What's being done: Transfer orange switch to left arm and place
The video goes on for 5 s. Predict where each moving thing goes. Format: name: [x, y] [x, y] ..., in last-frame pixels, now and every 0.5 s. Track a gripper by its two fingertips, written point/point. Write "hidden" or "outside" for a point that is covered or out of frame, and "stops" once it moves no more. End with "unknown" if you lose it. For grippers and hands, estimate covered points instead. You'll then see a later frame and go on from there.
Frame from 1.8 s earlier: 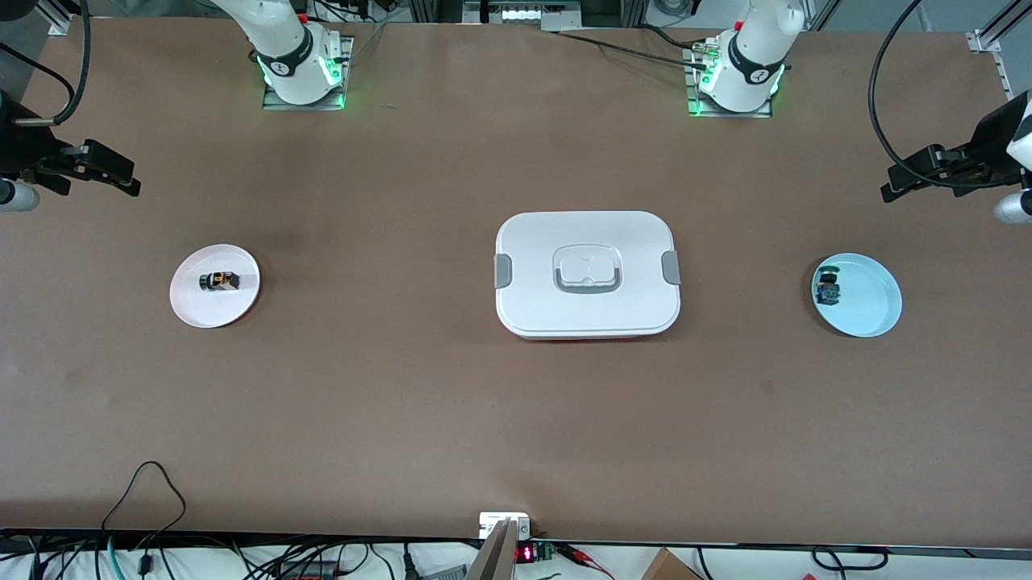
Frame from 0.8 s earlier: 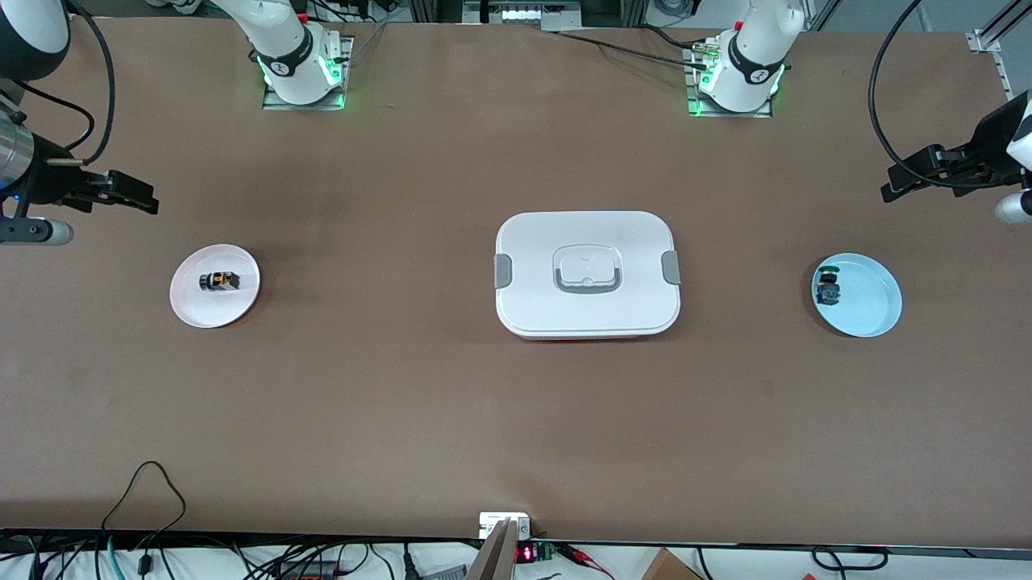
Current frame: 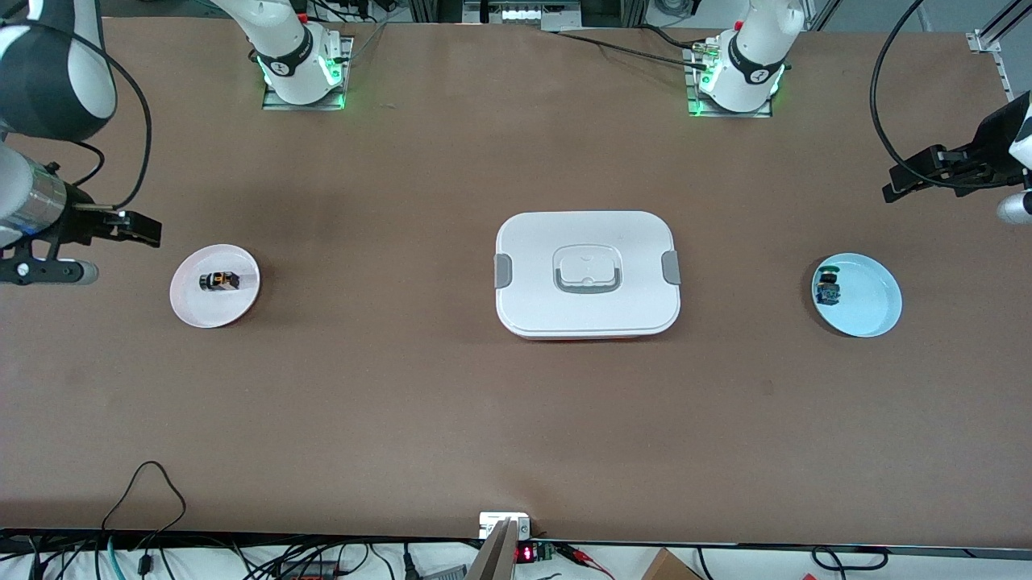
orange and black switch: [219, 280] [219, 280] [219, 280] [219, 280] [219, 280] [219, 280] [217, 281] [209, 281] [202, 282] [198, 270] [199, 249]
robot's left gripper: [886, 197]/[951, 192] [886, 197]/[951, 192] [886, 197]/[951, 192] [886, 197]/[951, 192] [886, 197]/[951, 192] [890, 198]/[955, 193] [892, 198]/[956, 193] [892, 198]/[956, 193] [891, 198]/[955, 193] [907, 194]/[974, 188] [902, 182]/[971, 178]
robot's right gripper: [92, 237]/[155, 239] [136, 277]/[192, 277] [156, 279]/[204, 278] [183, 280]/[228, 277] [191, 281]/[234, 278] [199, 280]/[240, 275] [209, 278]/[240, 274] [215, 271]/[246, 267] [182, 283]/[216, 277] [193, 274]/[226, 265] [186, 263]/[219, 244]

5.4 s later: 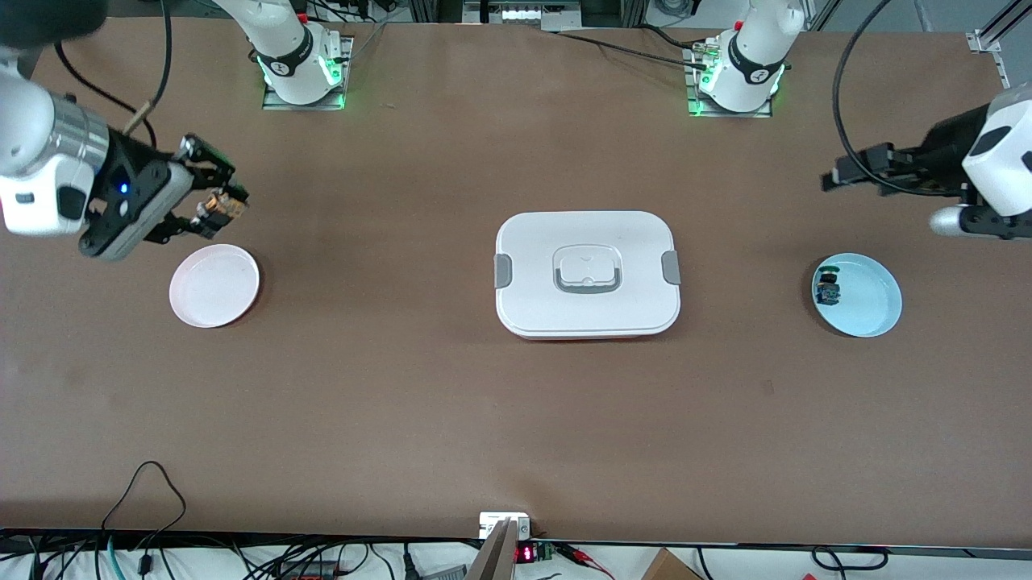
orange and black switch: [214, 211] [301, 197] [411, 194] [446, 198] [468, 205] [474, 206] [474, 206] [474, 206] [474, 206] [480, 207] [511, 210]
robot's left gripper: [824, 185]/[877, 190] [712, 195]/[726, 196] [570, 208]/[587, 194] [491, 191]/[514, 173] [505, 183]/[526, 176] [482, 189]/[506, 195] [466, 191]/[489, 196] [467, 210]/[484, 211] [468, 211]/[478, 212] [473, 214]/[482, 215] [503, 217]/[511, 218]
robot's right gripper: [210, 229]/[242, 195] [303, 226]/[315, 175] [433, 223]/[430, 167] [474, 235]/[469, 179] [496, 236]/[493, 180] [496, 235]/[493, 179] [496, 236]/[493, 180] [496, 235]/[493, 179] [496, 235]/[493, 179] [485, 241]/[481, 166] [469, 249]/[468, 173]

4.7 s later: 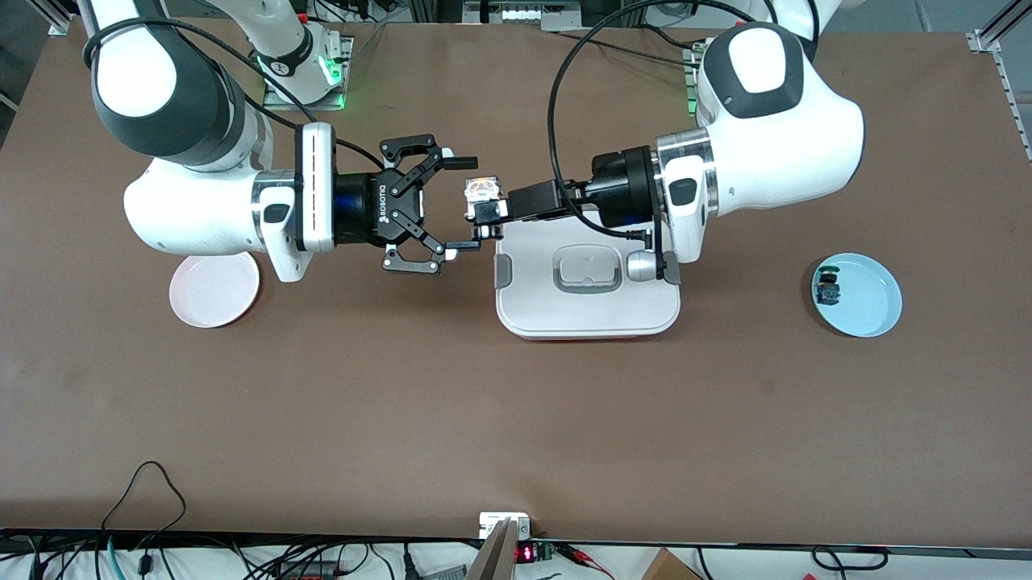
orange and black switch: [484, 208] [526, 211] [647, 228] [747, 247] [804, 269] [861, 292] [877, 299] stops
robot's left gripper: [477, 214]/[486, 216] [519, 217]/[526, 217] [643, 240]/[650, 239] [750, 246]/[766, 245] [833, 266]/[851, 266] [878, 301]/[896, 301] [862, 303]/[879, 305] [861, 301]/[878, 303] [863, 306]/[905, 313] [923, 306]/[985, 314] [953, 278]/[1027, 288]
robot's right gripper: [483, 240]/[480, 164] [446, 260]/[446, 182] [350, 279]/[348, 203] [303, 278]/[299, 214] [255, 282]/[273, 241] [201, 250]/[246, 229] [100, 249]/[162, 244] [78, 234]/[141, 234] [92, 222]/[152, 221] [96, 210]/[155, 209] [100, 212]/[159, 212]

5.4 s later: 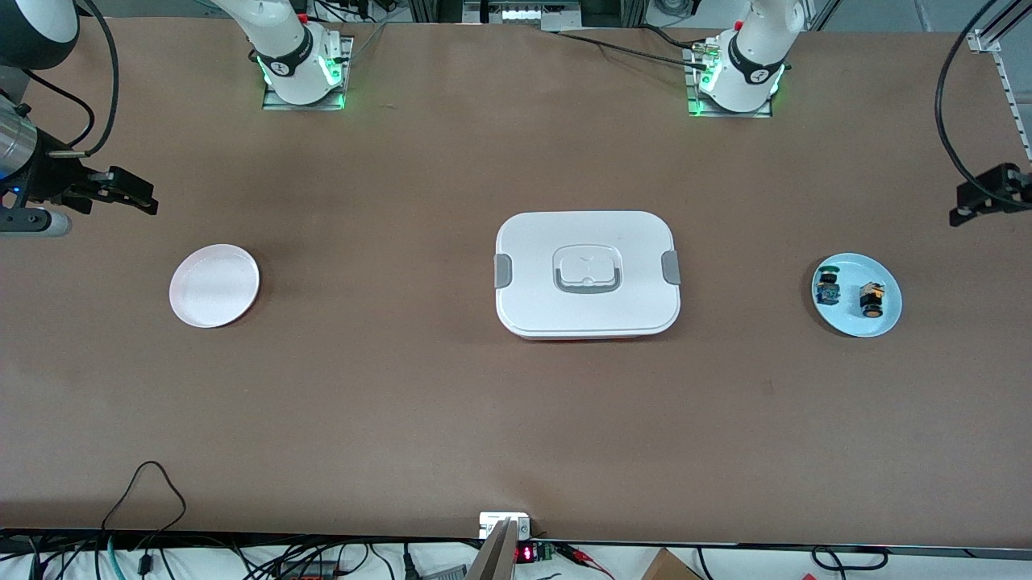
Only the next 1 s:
robot's left gripper: [951, 221]/[1028, 233] [879, 190]/[951, 201] [880, 197]/[945, 200]

